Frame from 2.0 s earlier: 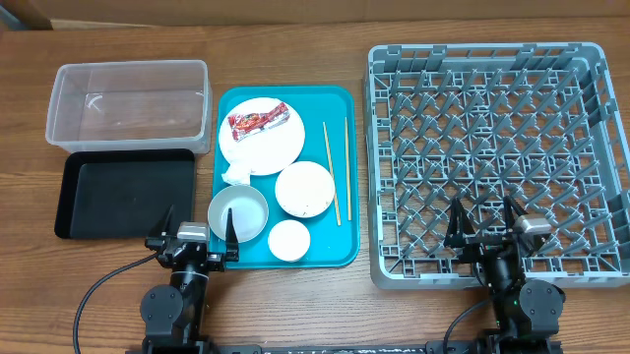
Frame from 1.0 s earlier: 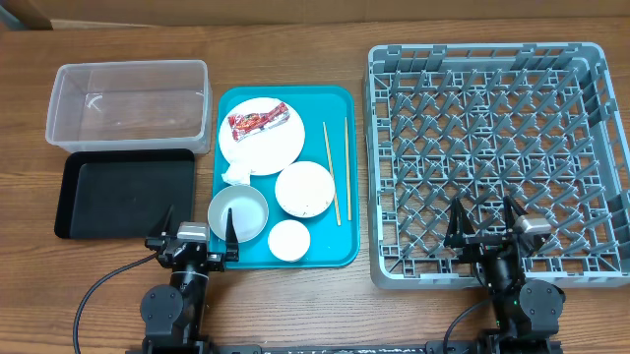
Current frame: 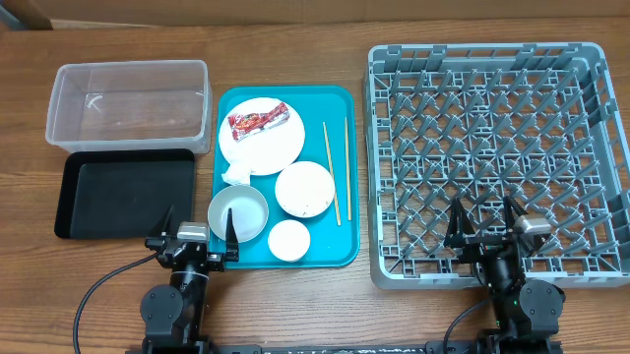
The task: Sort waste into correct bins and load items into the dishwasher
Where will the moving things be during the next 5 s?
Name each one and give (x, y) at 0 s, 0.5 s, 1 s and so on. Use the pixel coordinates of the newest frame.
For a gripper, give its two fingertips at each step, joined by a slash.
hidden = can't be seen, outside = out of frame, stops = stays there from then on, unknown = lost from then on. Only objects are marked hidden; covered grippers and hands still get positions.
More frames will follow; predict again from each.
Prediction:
red snack wrapper: (259, 120) (259, 120) (259, 120) (259, 120) (259, 120) (259, 120) (261, 122) (263, 124) hidden (117, 124) (117, 124)
crumpled white napkin: (247, 158) (247, 158) (247, 158) (247, 158) (247, 158) (247, 158) (252, 158) (258, 157) (201, 91) (154, 109) (146, 117)
robot's left gripper: (174, 206)/(229, 210) (174, 206)/(229, 210) (171, 206)/(226, 210) (171, 195)/(230, 204) (167, 124)/(228, 143) (231, 85)/(267, 103) (258, 117)/(284, 144) (262, 138)/(263, 138) (196, 43)/(196, 43) (107, 100)/(131, 69) (56, 61)/(112, 31)
robot's right gripper: (458, 200)/(509, 195) (458, 200)/(509, 195) (459, 199)/(510, 194) (460, 198)/(513, 187) (475, 164)/(534, 155) (452, 153)/(502, 153) (447, 154)/(495, 155) stops

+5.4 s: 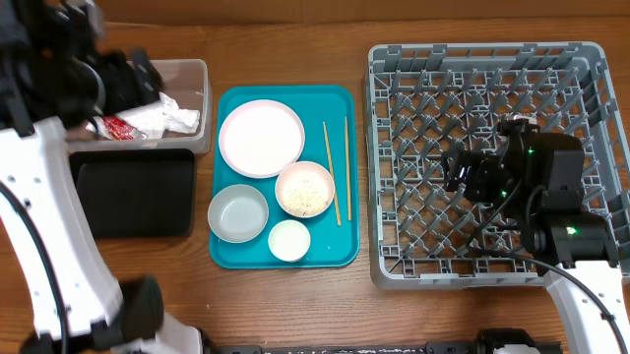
white cup: (288, 241) (299, 229) (310, 217) (321, 206) (326, 181) (331, 156) (346, 149) (368, 155) (391, 197) (409, 250) (404, 255)
robot's left gripper: (109, 99)/(163, 81) (247, 209)/(289, 218) (270, 230)/(272, 230) (300, 208)/(300, 208) (317, 149)/(317, 149) (318, 146)/(318, 146) (318, 148)/(318, 148) (288, 134)/(292, 132) (236, 95)/(252, 98) (230, 99)/(251, 104) (227, 103)/(251, 109)
robot's right gripper: (445, 160)/(493, 161) (445, 157)/(494, 158) (445, 158)/(493, 159) (424, 158)/(462, 157) (366, 166)/(371, 142) (342, 169)/(343, 145) (338, 162)/(340, 138) (362, 151)/(370, 143) (407, 209)/(437, 212) (411, 243)/(445, 248) (393, 235)/(438, 243)

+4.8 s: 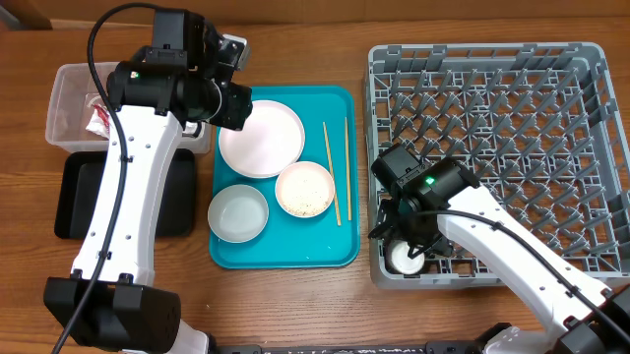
pale pink bowl: (304, 189) (304, 189) (304, 189) (304, 189) (304, 189) (304, 189) hidden hidden hidden hidden (183, 168)
robot's left gripper: (227, 103)/(251, 109) (221, 102)/(246, 108) (210, 152)/(228, 154) (258, 204)/(276, 208) (260, 203)/(277, 206) (315, 183)/(331, 195) (324, 204)/(332, 214) (325, 203)/(328, 207) (326, 205)/(326, 205) (292, 156)/(292, 156) (197, 148)/(197, 148)
robot's right gripper: (394, 237)/(439, 243) (392, 197)/(444, 209) (416, 175)/(474, 190) (404, 174)/(462, 184) (399, 157)/(457, 167) (399, 144)/(458, 153) (401, 150)/(460, 158) stops

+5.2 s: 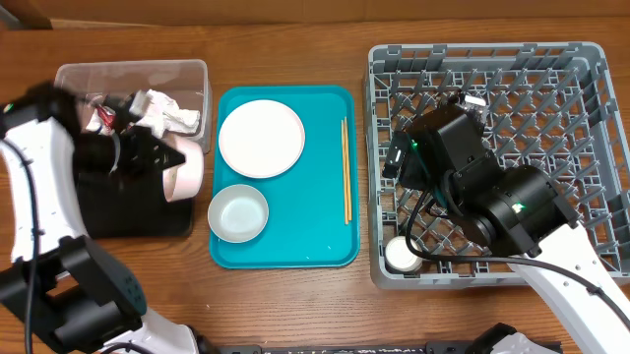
pale pink bowl: (183, 168) (133, 167) (126, 161) (183, 163) (280, 172) (299, 189) (301, 194) (301, 193) (301, 193) (297, 185) (328, 143)
robot's left gripper: (184, 158)/(184, 158) (121, 166)/(121, 166) (105, 155)/(105, 155) (165, 128)/(165, 128) (310, 177)/(310, 177) (311, 193)/(321, 199) (256, 127)/(273, 130) (188, 91)/(215, 89) (176, 91)/(228, 86) stops
robot's right gripper: (402, 152)/(461, 159) (399, 151)/(458, 159) (398, 150)/(457, 158) (398, 150)/(457, 158) (398, 151)/(456, 159) (397, 150)/(455, 158) (352, 148)/(402, 153) (309, 193)/(344, 192) (315, 196)/(333, 196) (328, 193)/(328, 193) (362, 155)/(362, 155)

